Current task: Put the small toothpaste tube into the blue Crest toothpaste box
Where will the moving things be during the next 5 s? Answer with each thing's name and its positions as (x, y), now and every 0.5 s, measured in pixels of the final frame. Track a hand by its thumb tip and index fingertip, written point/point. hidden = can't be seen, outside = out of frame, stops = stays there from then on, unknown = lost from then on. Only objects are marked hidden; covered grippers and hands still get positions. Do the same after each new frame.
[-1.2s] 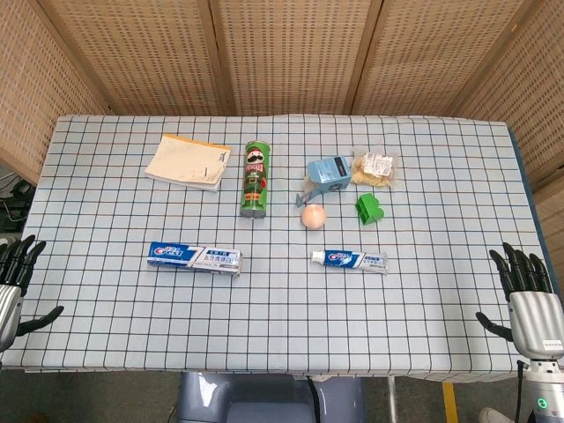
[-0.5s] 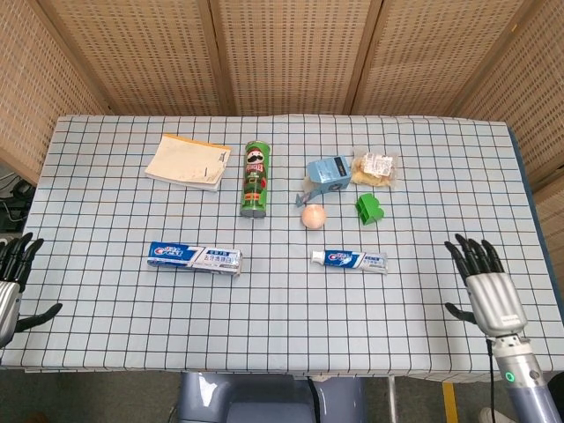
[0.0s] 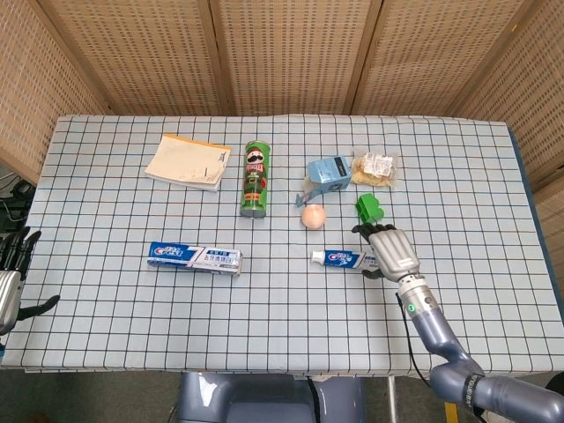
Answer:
small toothpaste tube: (349, 261) (349, 261) (349, 261) (351, 261) (360, 261) (369, 265) (374, 266) (378, 263) (384, 247) (387, 211) (370, 206)
blue Crest toothpaste box: (195, 258) (195, 258) (195, 258) (195, 258) (195, 258) (195, 258) (195, 258) (197, 257) (212, 251) (245, 240) (256, 234)
left robot hand: (59, 297)/(41, 232) (59, 295)/(41, 231) (59, 295)/(40, 231) (61, 294)/(44, 229) (97, 278)/(98, 216) (160, 271)/(177, 224) (182, 271)/(195, 237) (195, 269)/(200, 243) (216, 264)/(213, 237) (250, 254)/(246, 225) (260, 247)/(255, 218)
right robot hand: (362, 272)/(352, 230) (345, 274)/(337, 241) (347, 271)/(343, 247) (350, 269)/(347, 251) (358, 269)/(357, 252) (369, 273)/(366, 255) (372, 274)/(369, 256) (376, 271)/(373, 254) (385, 256)/(377, 238) (383, 223)/(372, 204) (362, 219)/(351, 199)

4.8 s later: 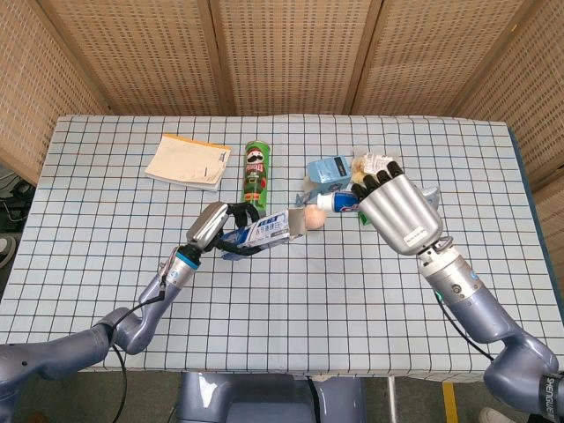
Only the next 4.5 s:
small toothpaste tube: (378, 201) (358, 213) (346, 221) (335, 221) hidden hidden hidden hidden hidden hidden
blue Crest toothpaste box: (256, 235) (255, 231) (256, 235) (278, 242) (293, 249) (298, 247) (256, 246) (218, 251) (218, 256) (222, 258)
left robot hand: (261, 249)/(256, 219) (258, 244)/(254, 215) (261, 249)/(257, 219) (278, 256)/(274, 226) (291, 263)/(285, 232) (297, 258)/(290, 230) (256, 257)/(253, 230) (219, 262)/(216, 238) (219, 266)/(216, 238) (219, 267)/(222, 220)
right robot hand: (372, 214)/(360, 193) (347, 227)/(336, 209) (334, 235)/(321, 219) (319, 239)/(304, 224) (335, 221)/(249, 207) (371, 178)/(288, 165) (449, 199)/(406, 118) (415, 242)/(402, 182) (414, 265)/(399, 208) (420, 270)/(406, 211)

